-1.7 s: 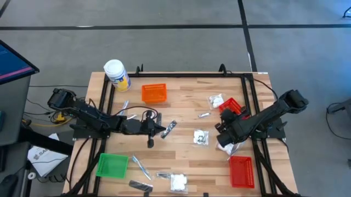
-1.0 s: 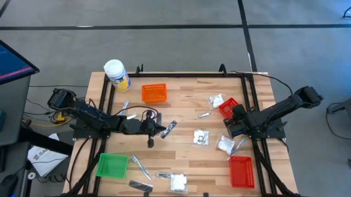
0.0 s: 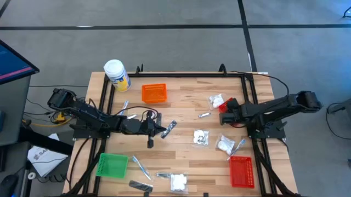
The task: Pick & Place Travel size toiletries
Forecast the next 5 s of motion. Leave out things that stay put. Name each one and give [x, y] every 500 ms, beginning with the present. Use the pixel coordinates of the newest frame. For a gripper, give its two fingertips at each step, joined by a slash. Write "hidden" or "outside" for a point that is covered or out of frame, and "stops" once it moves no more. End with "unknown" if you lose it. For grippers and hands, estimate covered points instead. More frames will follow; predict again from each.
robot's left gripper: [166, 129]/[166, 129] [166, 129]/[166, 129] [166, 129]/[166, 129] [166, 129]/[166, 129] [166, 130]/[166, 130] [166, 130]/[166, 130] [166, 131]/[166, 131] [171, 136]/[171, 136] [173, 131]/[173, 131] [172, 130]/[172, 130] [171, 127]/[171, 127]
robot's right gripper: [231, 108]/[232, 108] [231, 110]/[232, 110] [231, 111]/[234, 110] [223, 111]/[226, 108] [199, 120]/[201, 116] [185, 126]/[187, 122] [178, 138]/[178, 133] [178, 134]/[178, 130] [180, 135]/[180, 130] [180, 134]/[180, 130] [182, 130]/[183, 126]

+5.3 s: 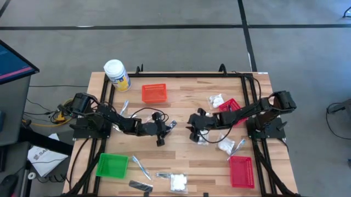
robot's right gripper: [186, 127]/[187, 124] [187, 136]/[187, 132] [188, 131]/[189, 127] [197, 126]/[198, 122] [204, 121]/[206, 114] [204, 119]/[207, 111] [202, 117]/[204, 109] [201, 117]/[203, 109] [202, 120]/[204, 112] stops

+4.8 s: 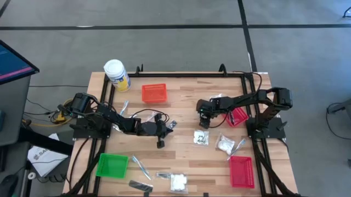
small silver packet: [204, 115] hidden hidden hidden [211, 120] hidden hidden hidden hidden hidden hidden
robot's right gripper: [201, 121]/[205, 114] [202, 121]/[205, 114] [202, 119]/[203, 117] [203, 120]/[204, 118] [206, 122]/[207, 121] [219, 141]/[220, 140] [238, 161]/[240, 161] [243, 172]/[244, 171] [242, 169]/[244, 169] [242, 173]/[247, 171] [242, 172]/[248, 169]

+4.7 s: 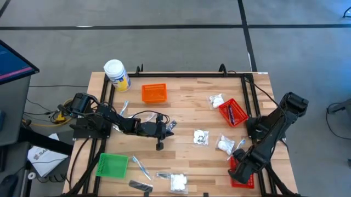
robot's right gripper: [242, 175]/[248, 173] [236, 165]/[242, 161] [222, 152]/[225, 149] [219, 145]/[219, 144] [213, 140]/[213, 140] [206, 126]/[206, 126] [202, 129]/[202, 129] [203, 137]/[203, 137] [202, 141]/[202, 141] [201, 141]/[201, 141] [190, 144]/[190, 144]

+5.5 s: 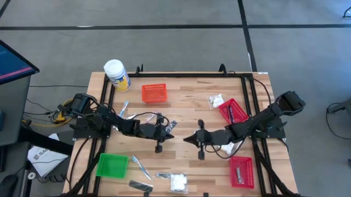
robot's right gripper: [184, 140]/[184, 140] [184, 140]/[184, 140] [183, 138]/[183, 138] [187, 144]/[187, 144] [193, 136]/[193, 136] [206, 153]/[206, 153] [203, 155]/[203, 155] [203, 149]/[204, 147] [202, 147]/[204, 142] [199, 141]/[200, 138] [199, 138]/[200, 137]

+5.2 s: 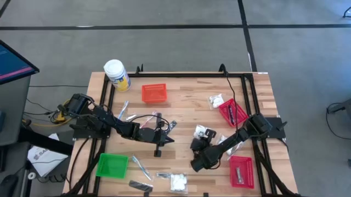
clear bag of white toiletries: [202, 133] [203, 133] [207, 131] [210, 136] [213, 133] [216, 122] [204, 127] [190, 136] [182, 143] [177, 143] [173, 143]
robot's left gripper: [174, 141]/[174, 141] [174, 141]/[174, 141] [174, 141]/[174, 141] [174, 141]/[174, 141] [174, 141]/[174, 141] [174, 141]/[174, 141] [169, 141]/[169, 141] [165, 138]/[165, 140] [167, 135]/[165, 144] [169, 135]/[167, 146] [171, 136]/[169, 147]
robot's right gripper: [201, 137]/[201, 137] [204, 135]/[204, 135] [207, 132]/[207, 132] [212, 141]/[212, 141] [226, 125]/[226, 125] [224, 119]/[224, 119] [207, 125]/[207, 125] [193, 136]/[193, 136] [186, 144]/[186, 144] [178, 142]/[178, 142] [171, 145]/[171, 145]

